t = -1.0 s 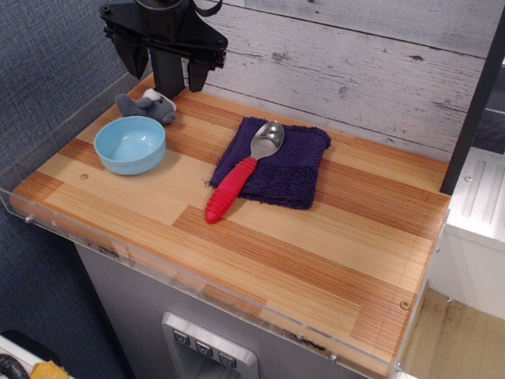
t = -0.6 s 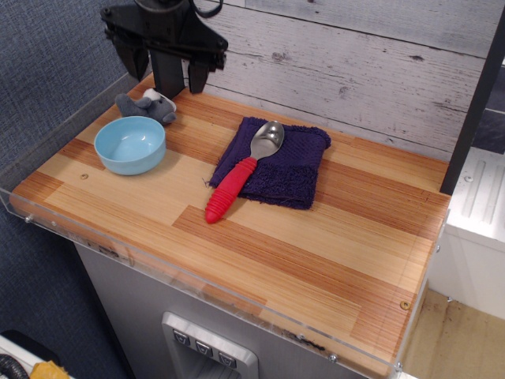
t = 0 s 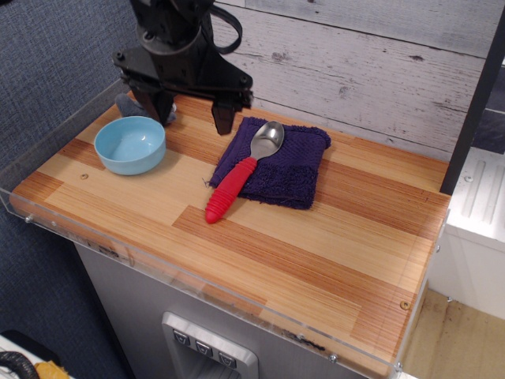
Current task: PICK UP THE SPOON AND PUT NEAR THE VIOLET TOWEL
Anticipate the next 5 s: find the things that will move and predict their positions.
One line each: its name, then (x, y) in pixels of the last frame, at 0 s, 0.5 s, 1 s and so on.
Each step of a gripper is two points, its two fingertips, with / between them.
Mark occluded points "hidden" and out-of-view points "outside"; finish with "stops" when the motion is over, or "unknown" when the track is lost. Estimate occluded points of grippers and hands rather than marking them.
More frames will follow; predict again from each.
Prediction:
red-handled metal spoon: (245, 170) (245, 170) (245, 170) (245, 170) (245, 170) (247, 170) (249, 169) (222, 119) (247, 94) (354, 131) (403, 200)
folded violet towel: (272, 163) (272, 163) (272, 163) (272, 163) (272, 163) (275, 162) (277, 160) (264, 169) stops
black robot gripper: (163, 126)/(224, 133) (163, 169)/(225, 185) (174, 191)/(233, 209) (184, 211)/(239, 229) (197, 208)/(248, 225) (208, 204)/(248, 218) (213, 206)/(242, 216) (181, 159)/(215, 168) (203, 135)/(238, 147) (297, 172)/(334, 190) (345, 232)/(379, 257)

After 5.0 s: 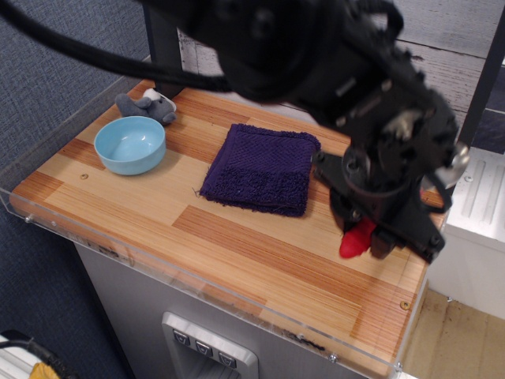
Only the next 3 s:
red-handled metal spoon: (403, 200) (355, 220) (323, 209) (319, 214) stops
black robot gripper: (345, 232)/(379, 257) (301, 248)/(330, 271) (274, 238)/(301, 258) (255, 221)/(300, 254) (249, 187)/(299, 223) (243, 153)/(298, 191) (237, 119)/(297, 159)

